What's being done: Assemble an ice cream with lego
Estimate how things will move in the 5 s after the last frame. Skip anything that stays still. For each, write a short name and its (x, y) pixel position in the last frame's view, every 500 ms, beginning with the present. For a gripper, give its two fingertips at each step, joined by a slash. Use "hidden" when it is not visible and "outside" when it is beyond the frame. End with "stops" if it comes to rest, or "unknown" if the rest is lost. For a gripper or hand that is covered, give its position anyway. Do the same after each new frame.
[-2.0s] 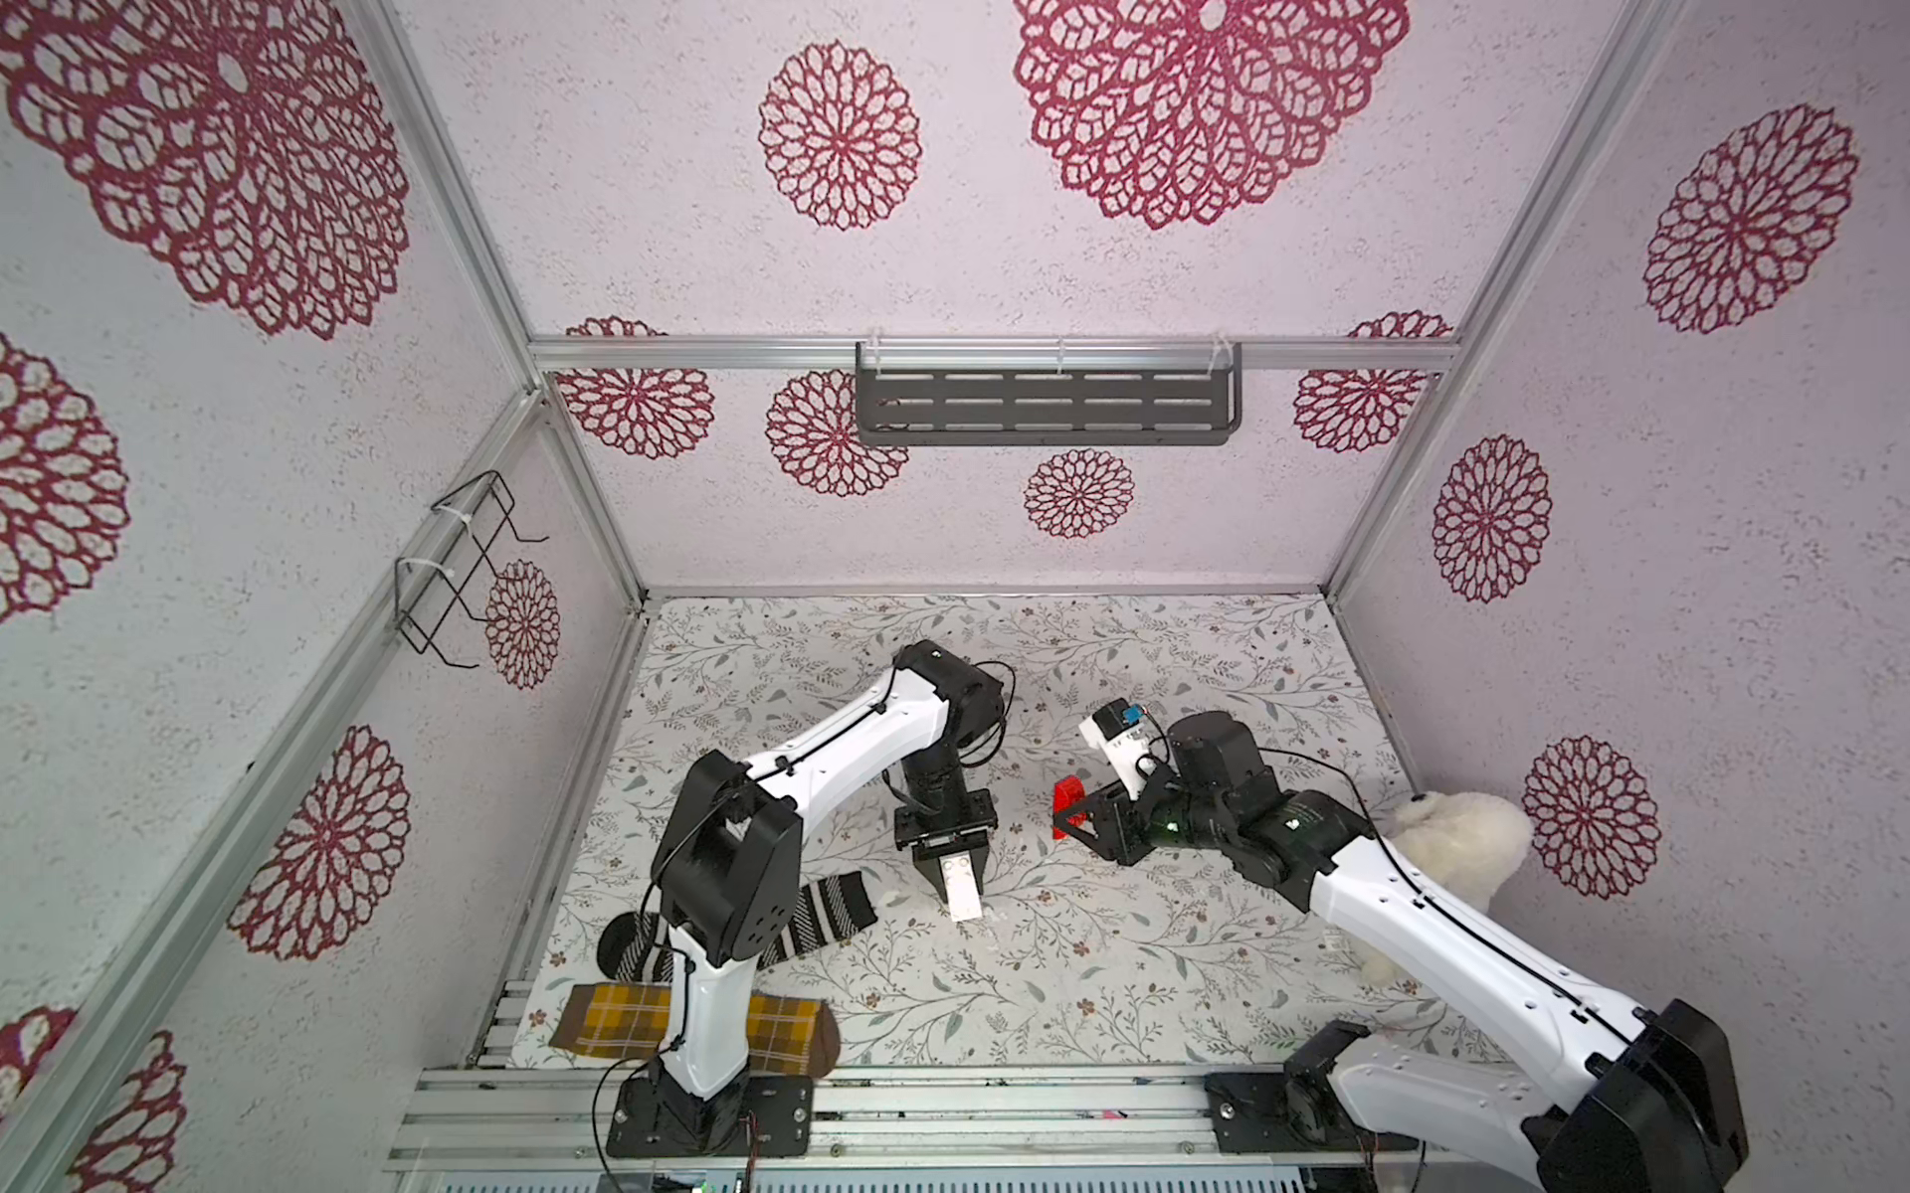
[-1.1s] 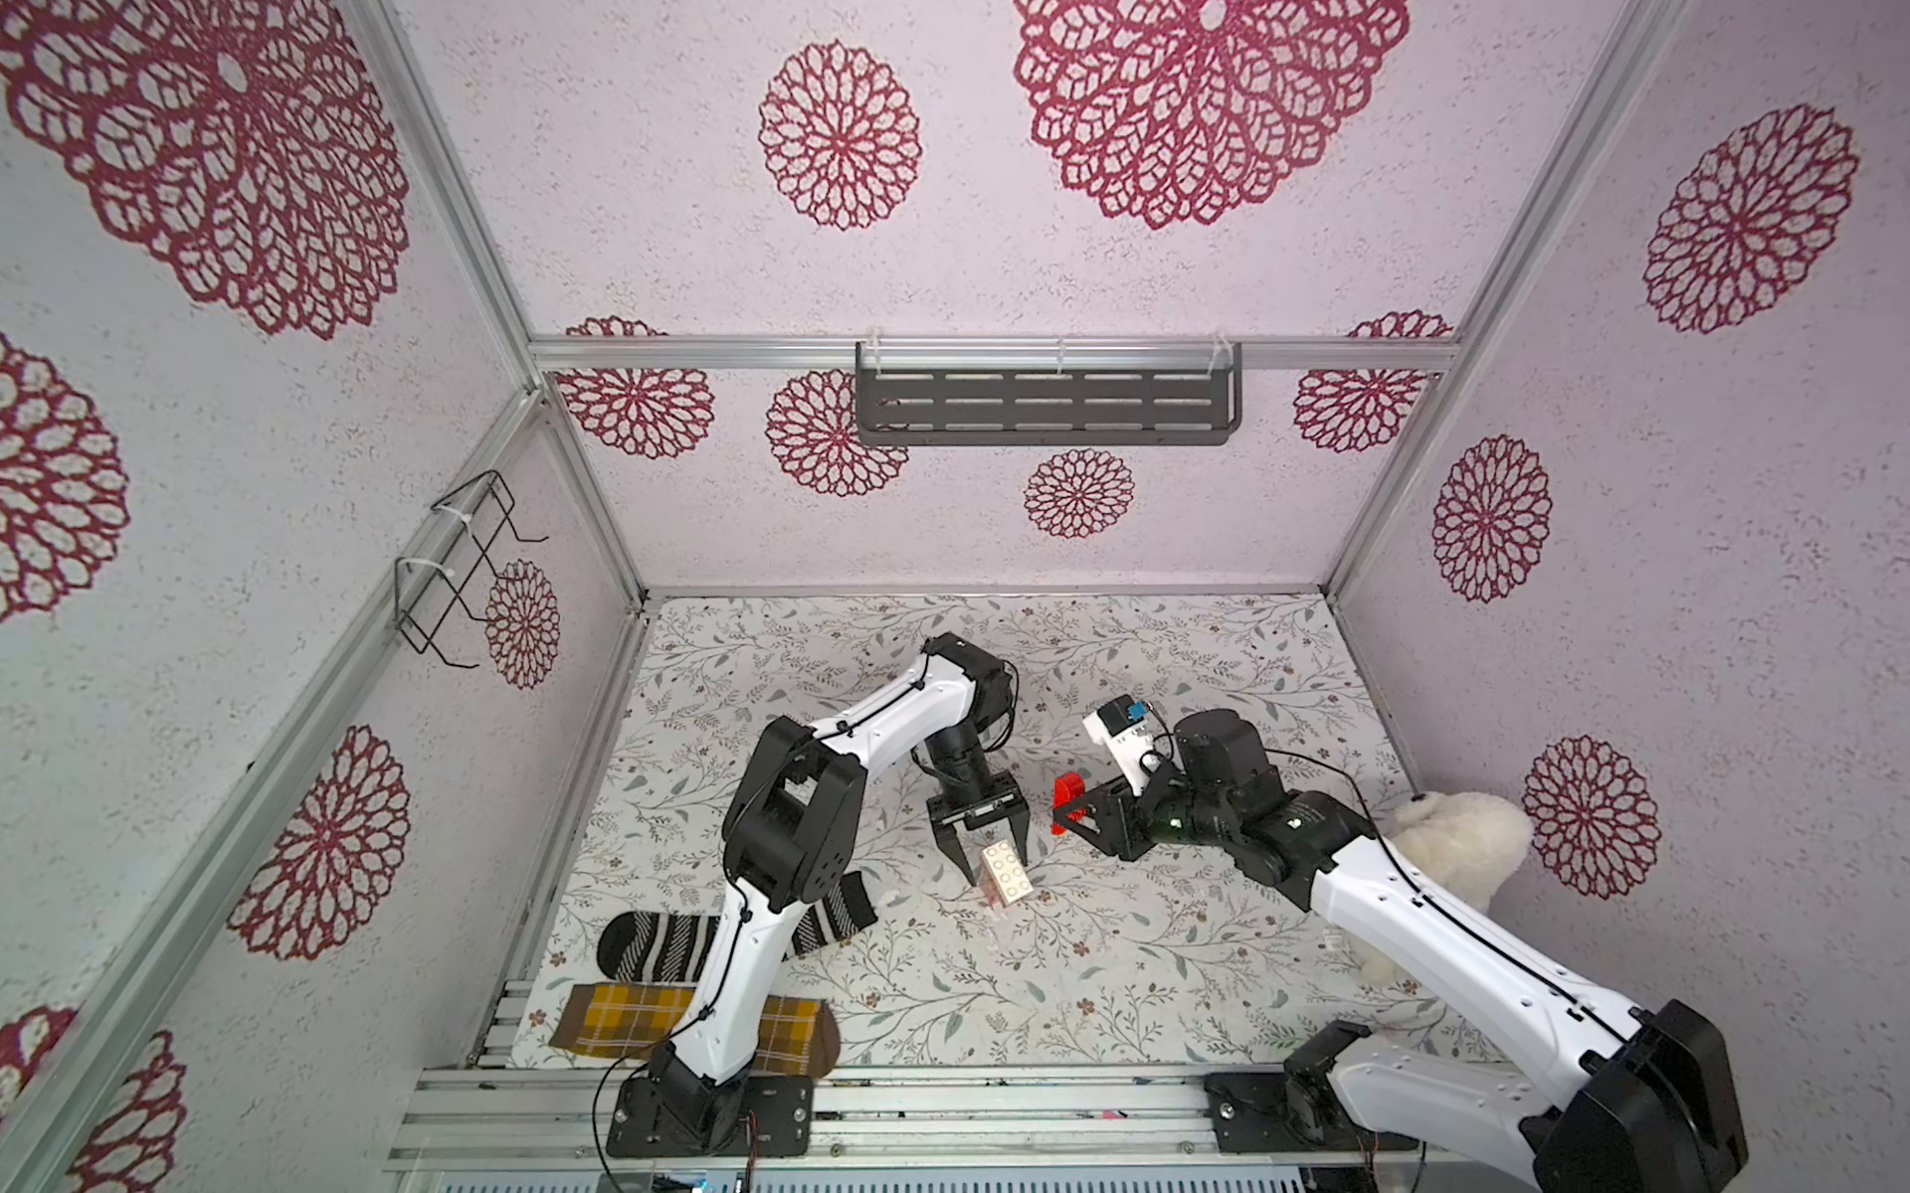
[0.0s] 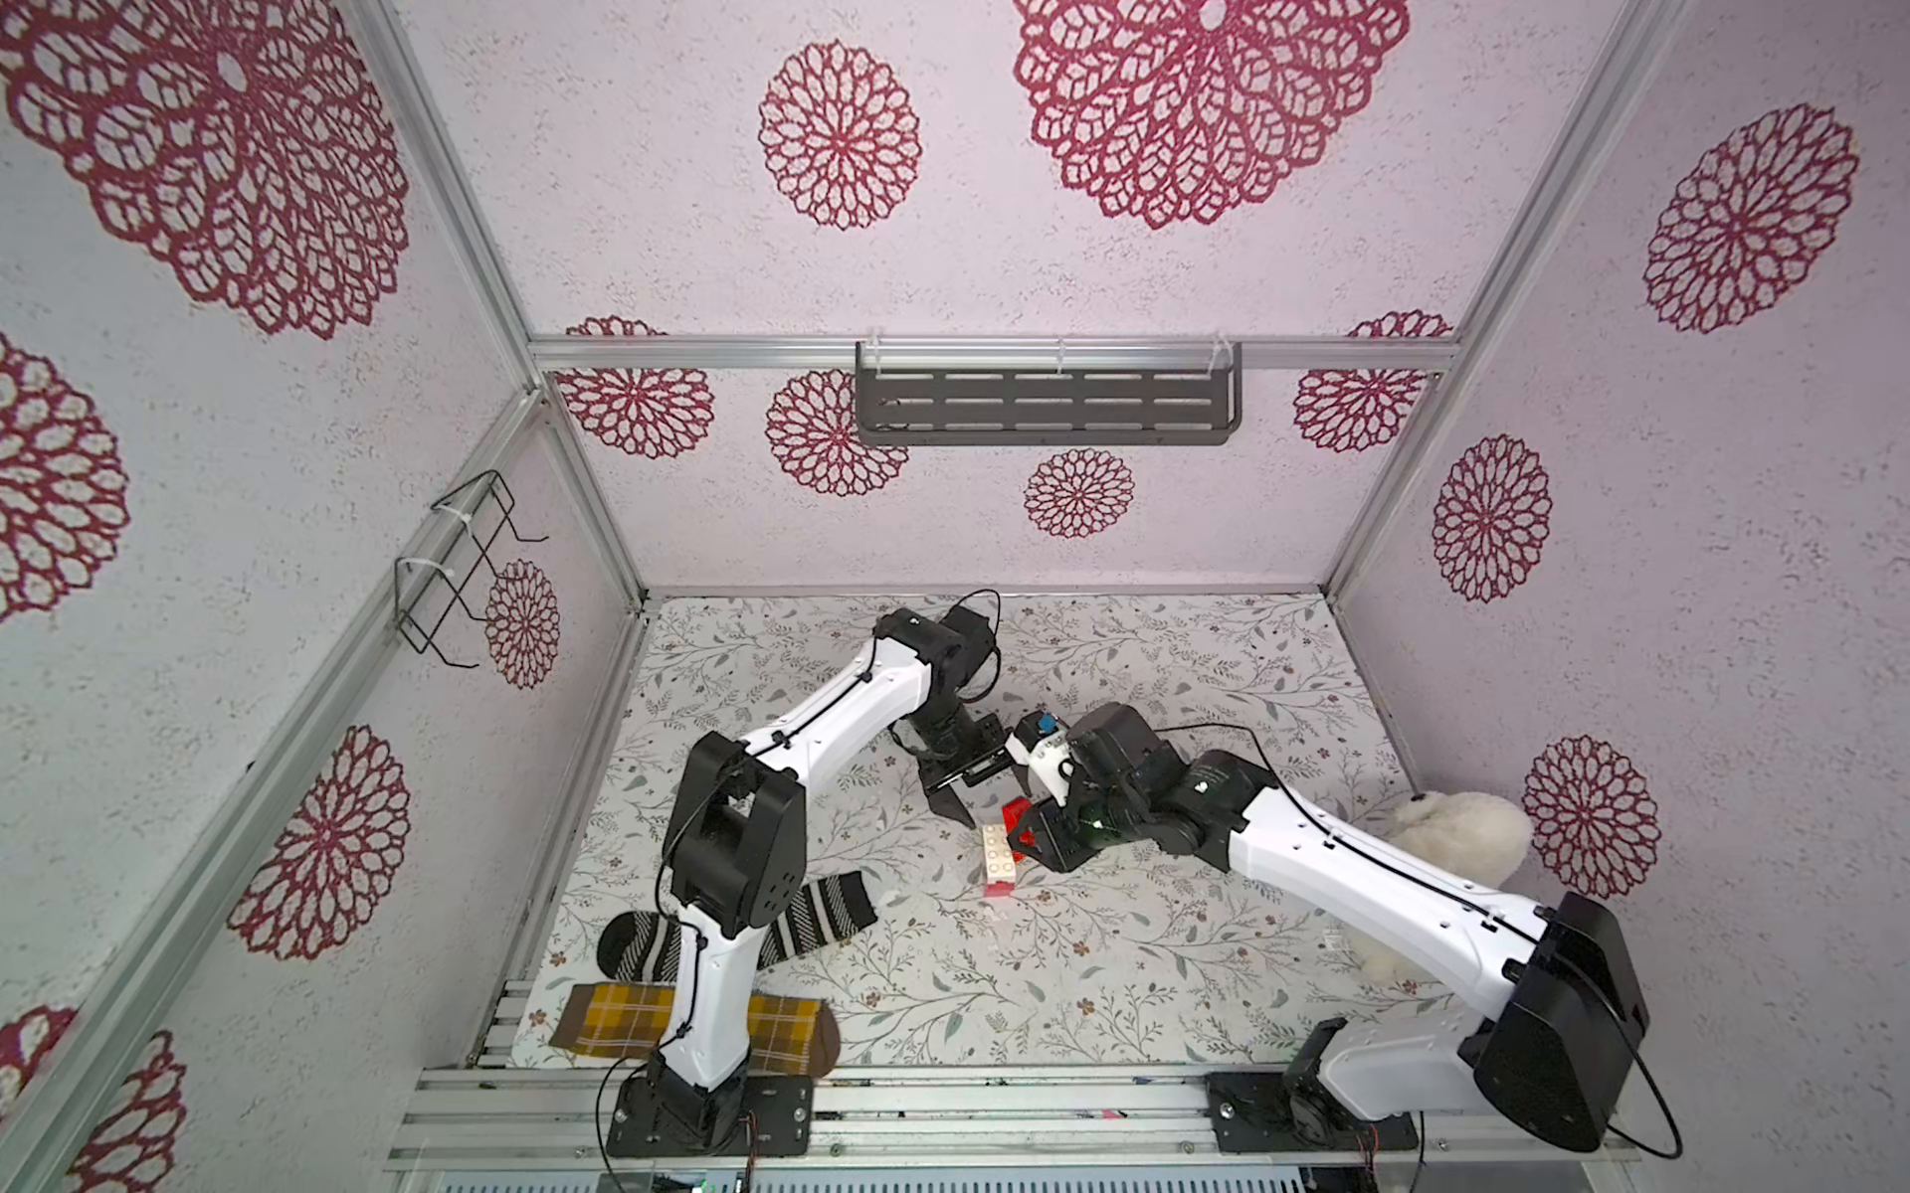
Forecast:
robot's left gripper: (975, 824)/(1029, 792) (953, 817)/(994, 776) (941, 807)/(970, 772) (938, 806)/(965, 775) (934, 820)/(962, 791) (934, 819)/(960, 791) (933, 820)/(958, 792) stops
robot's right gripper: (1013, 842)/(1033, 830) (996, 834)/(1020, 827) (975, 852)/(1002, 846) (992, 850)/(1020, 846) (988, 850)/(1016, 847) (987, 851)/(1015, 849) (987, 851)/(1015, 849) (985, 848)/(1013, 847) (971, 848)/(1010, 844) (956, 831)/(1023, 825) (931, 808)/(1006, 803)

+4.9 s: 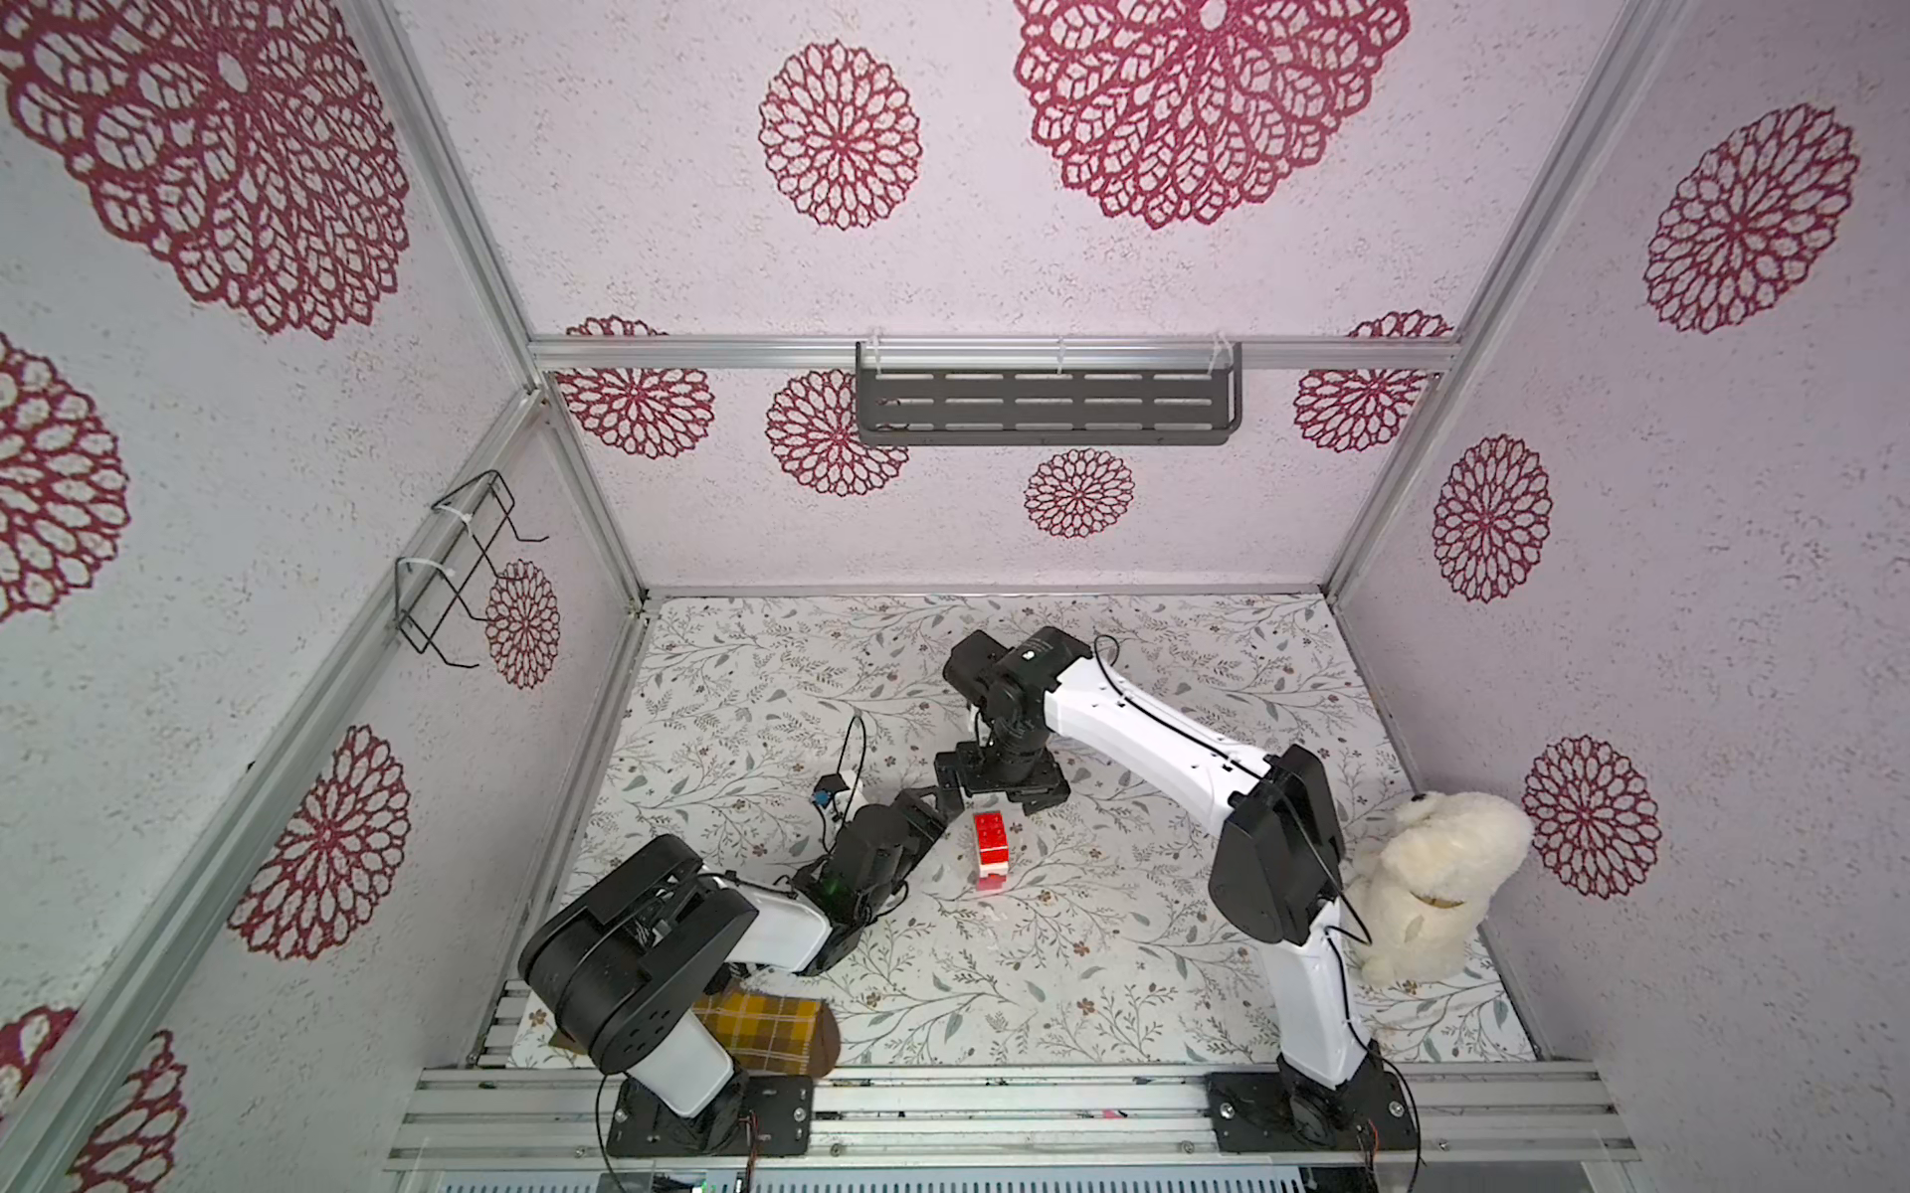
white, red, green and pink lego stack: (991, 856) (991, 856) (991, 856) (991, 857) (990, 859) (983, 859) (977, 859) (974, 855) (975, 844) (973, 831) (969, 818)
robot's left gripper: (916, 823)/(941, 792) (911, 790)/(950, 757) (948, 820)/(987, 787) (963, 848)/(991, 811) (972, 842)/(994, 808) (973, 836)/(988, 809) (971, 834)/(986, 807) (972, 834)/(986, 806) (983, 814)/(997, 785) (973, 802)/(985, 770) (969, 793)/(976, 761)
robot's right gripper: (944, 819)/(1021, 812) (1010, 795)/(1054, 808) (1031, 812)/(1042, 832) (1015, 819)/(1024, 844) (995, 830)/(1004, 852) (995, 829)/(1001, 846) (984, 845)/(993, 861) (977, 850)/(989, 867) (985, 830)/(998, 851) (983, 808)/(994, 827) (978, 798)/(990, 815)

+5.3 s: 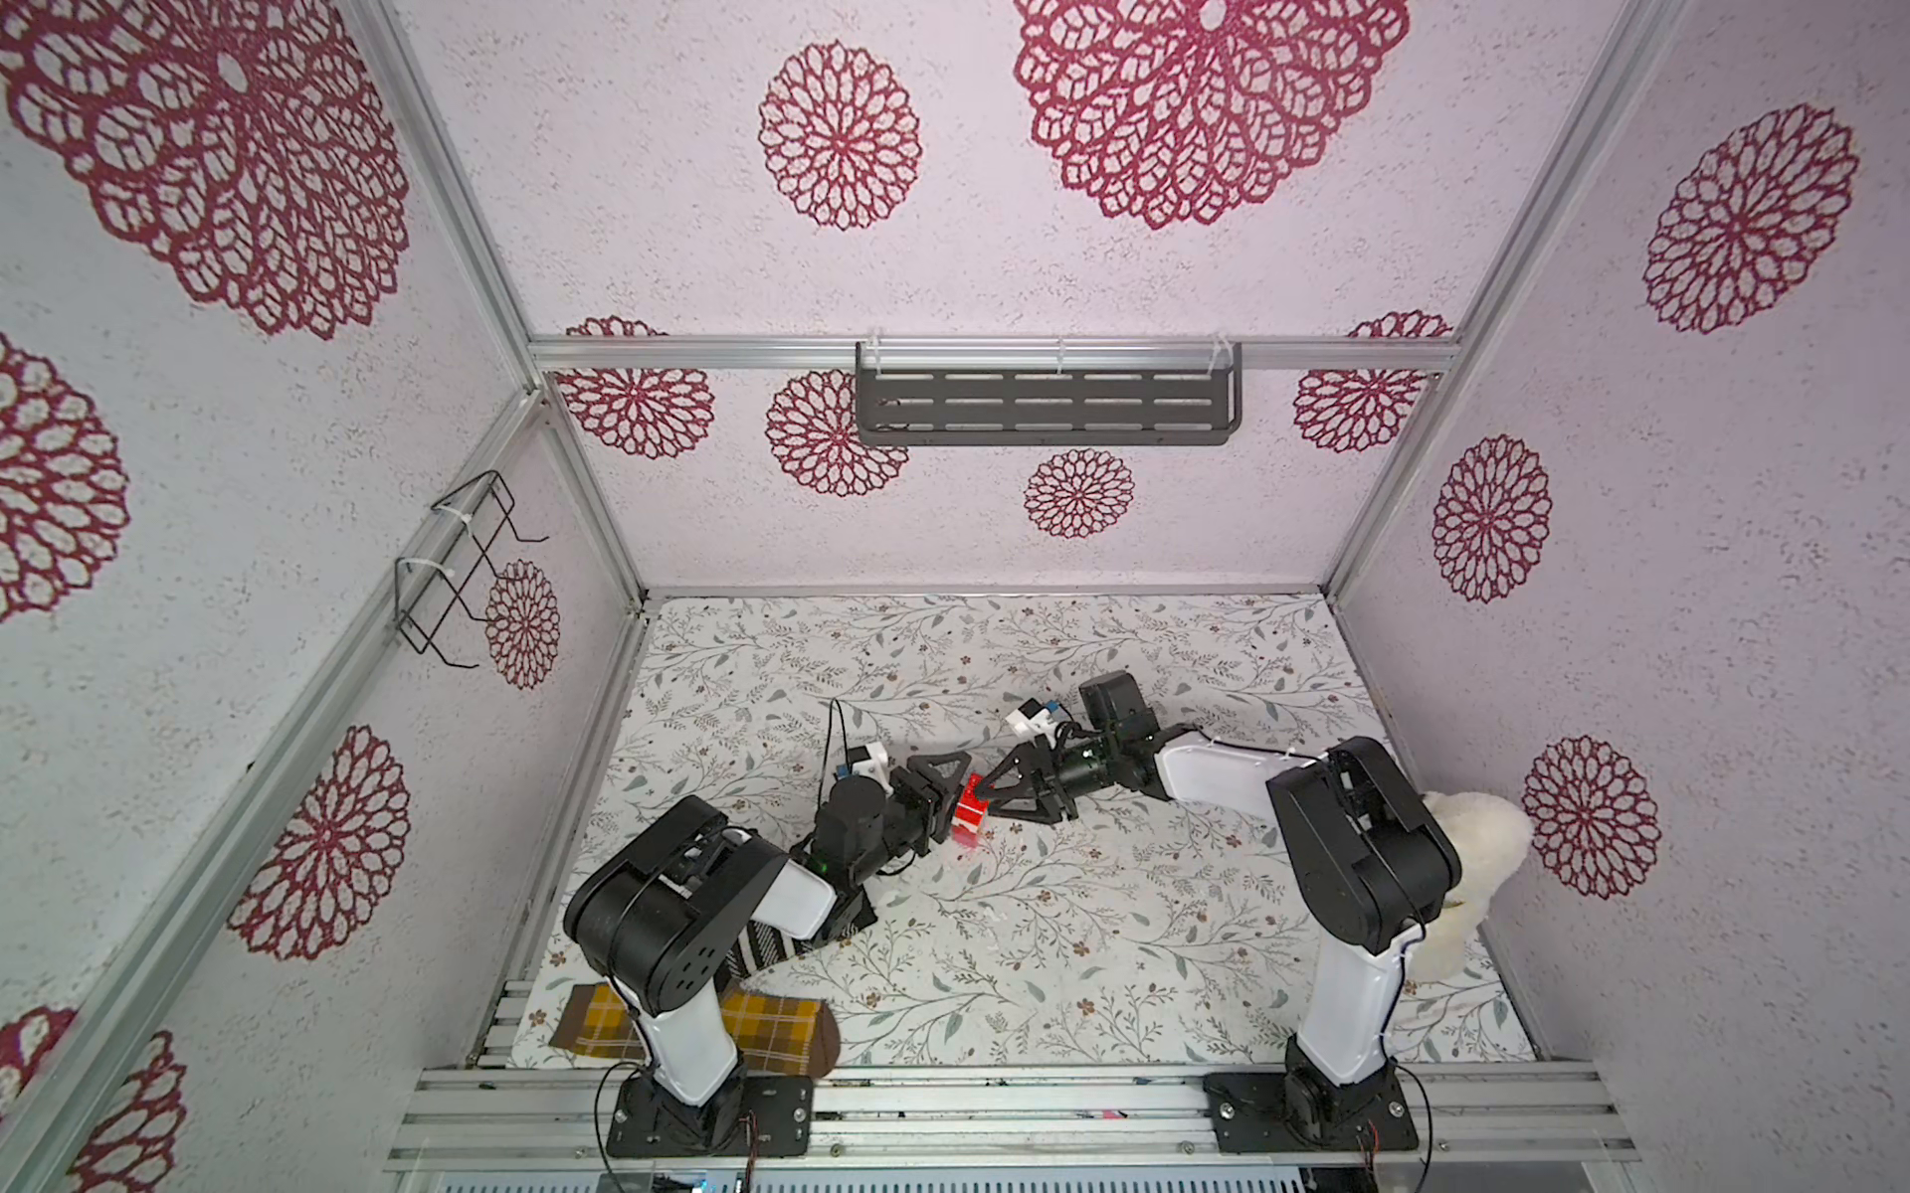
robot's left gripper: (965, 791)/(970, 760) (958, 795)/(963, 764) (958, 802)/(963, 769) (954, 809)/(968, 776) (945, 809)/(970, 778) (953, 819)/(979, 788) (934, 820)/(967, 791) (930, 817)/(965, 794) (942, 827)/(974, 806) (942, 828)/(975, 805) (923, 827)/(960, 799)
robot's right gripper: (975, 795)/(987, 812) (965, 791)/(983, 810) (959, 786)/(987, 807) (963, 790)/(987, 809) (968, 788)/(997, 808) (973, 761)/(996, 781) (997, 762)/(1023, 780) (997, 799)/(1008, 807) (984, 810)/(994, 819) (984, 810)/(994, 819) (966, 800)/(978, 807)

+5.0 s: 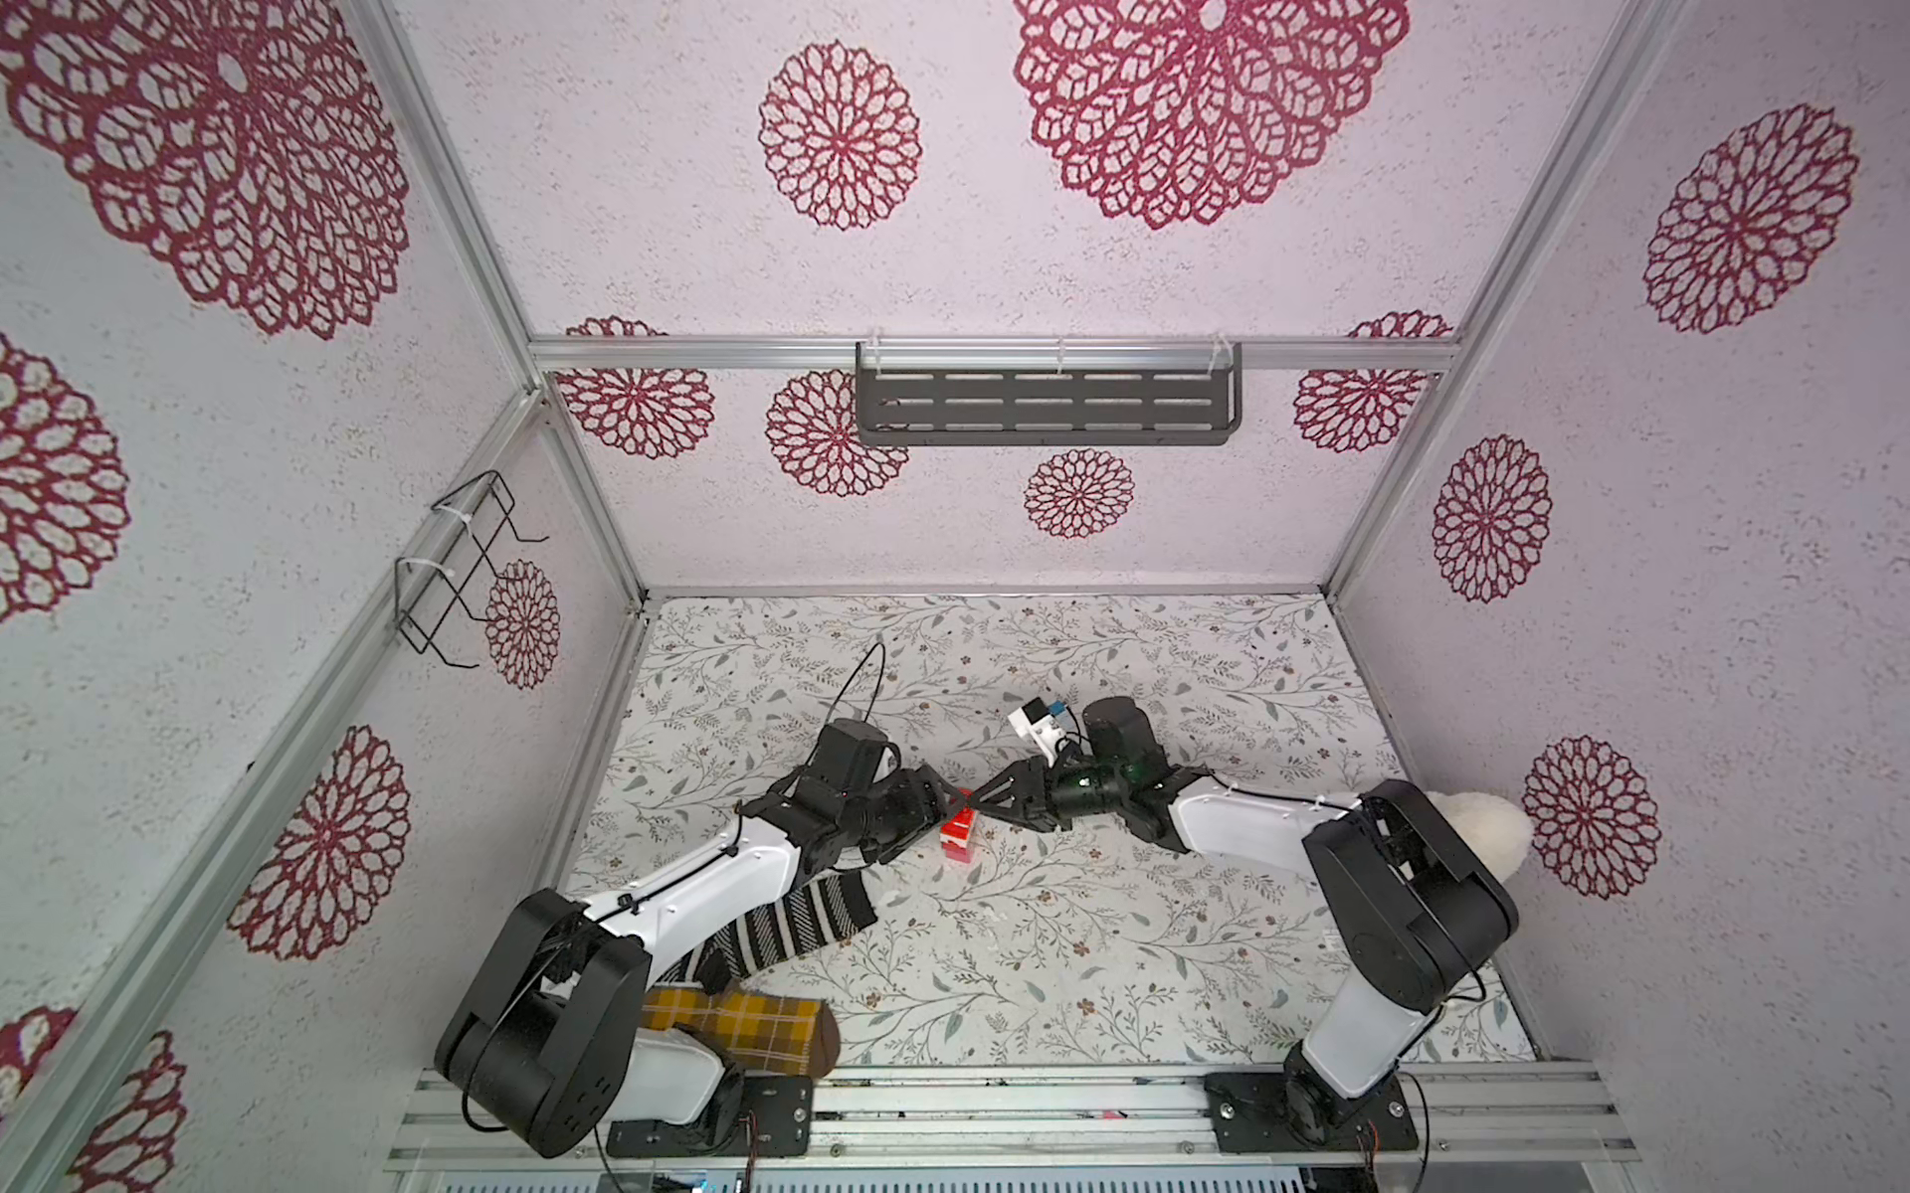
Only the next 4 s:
red rounded lego piece: (958, 817) (935, 818) (915, 834) stops
robot's left gripper: (925, 827)/(962, 799) (904, 832)/(939, 794) (874, 853)/(904, 807) (857, 837)/(895, 787) (747, 808)/(799, 757) (654, 723)/(731, 681) (588, 791)/(658, 746) (638, 766)/(710, 740) (652, 732)/(726, 713)
robot's right gripper: (968, 802)/(980, 809) (948, 792)/(961, 798) (930, 787)/(943, 793) (974, 768)/(995, 775) (1125, 732)/(1191, 738) (1221, 704)/(1295, 722) (1225, 767)/(1301, 774) (1202, 760)/(1276, 755) (1208, 745)/(1283, 740)

